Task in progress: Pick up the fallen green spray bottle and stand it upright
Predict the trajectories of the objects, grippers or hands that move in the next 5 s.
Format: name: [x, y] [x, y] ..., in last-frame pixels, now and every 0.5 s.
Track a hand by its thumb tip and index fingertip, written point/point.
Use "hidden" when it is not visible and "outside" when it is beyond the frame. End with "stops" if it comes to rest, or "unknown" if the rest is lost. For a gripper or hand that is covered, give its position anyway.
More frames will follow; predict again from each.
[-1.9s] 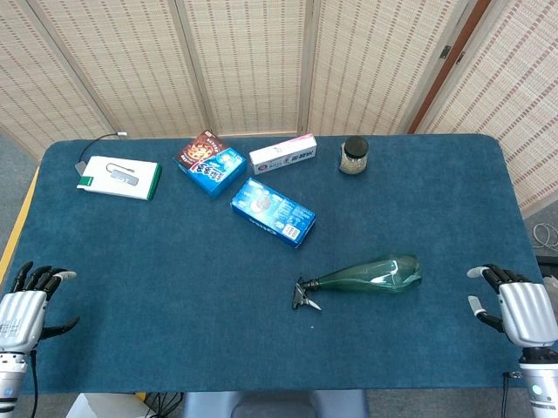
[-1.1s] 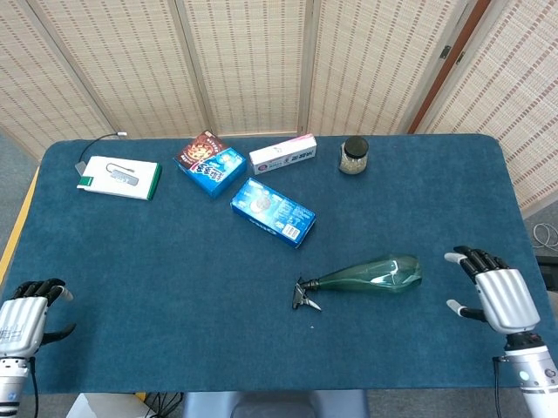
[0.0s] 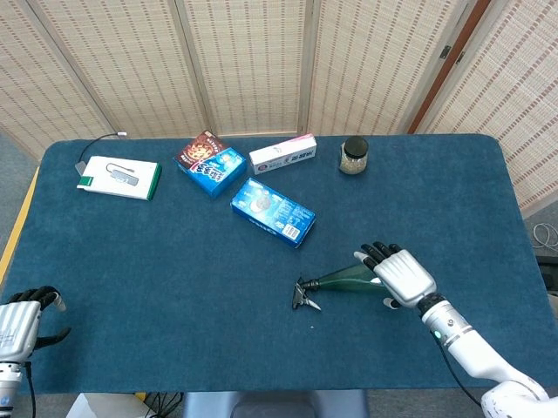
green spray bottle: [369, 278] [369, 278] [369, 278] [369, 278] [368, 278] [360, 270] [362, 260] [375, 251] [383, 247] stops
left robot hand: [70, 329]/[64, 310] [69, 330]/[62, 312] [67, 333]/[60, 314] [66, 335]/[58, 316] [66, 335]/[58, 317] [67, 335]/[60, 317] [70, 334]/[64, 315] [73, 334]/[66, 316] [74, 336]/[68, 318] stops
right robot hand: [385, 301]/[355, 253] [375, 300]/[344, 257] [366, 299]/[334, 259] [358, 297]/[330, 262] [352, 295]/[331, 262] [347, 286]/[334, 252] [352, 273]/[351, 238] [365, 262]/[381, 228] [374, 256]/[401, 226] [375, 254]/[406, 226] [375, 253]/[407, 226]

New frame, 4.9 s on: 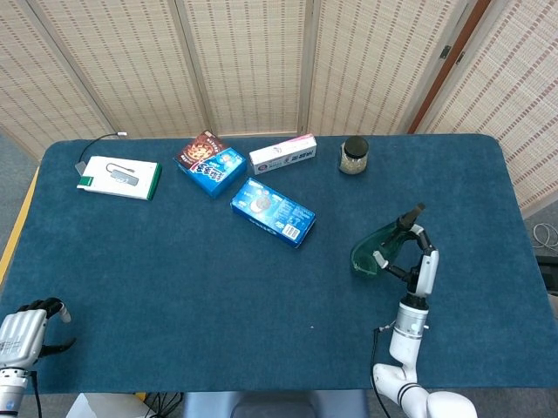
green spray bottle: [382, 244] [381, 244] [379, 244] [379, 248] [376, 248] [364, 255] [357, 258] [354, 259] stops
left robot hand: [75, 339]/[68, 321] [75, 339]/[68, 322] [75, 340]/[68, 322] [76, 339]/[69, 321] [77, 339]/[70, 321] [75, 339]/[69, 322] [76, 340]/[70, 322] [78, 339]/[71, 321] [79, 338]/[72, 320] [80, 336]/[73, 319] [80, 323]/[74, 305]
right robot hand: [375, 253]/[407, 226] [374, 253]/[407, 226] [373, 253]/[402, 222] [368, 254]/[406, 211] [362, 255]/[403, 207] [352, 259]/[389, 207] [350, 261]/[386, 206] [357, 262]/[391, 205] [363, 271]/[392, 210] [371, 279]/[395, 215] [405, 287]/[421, 222]

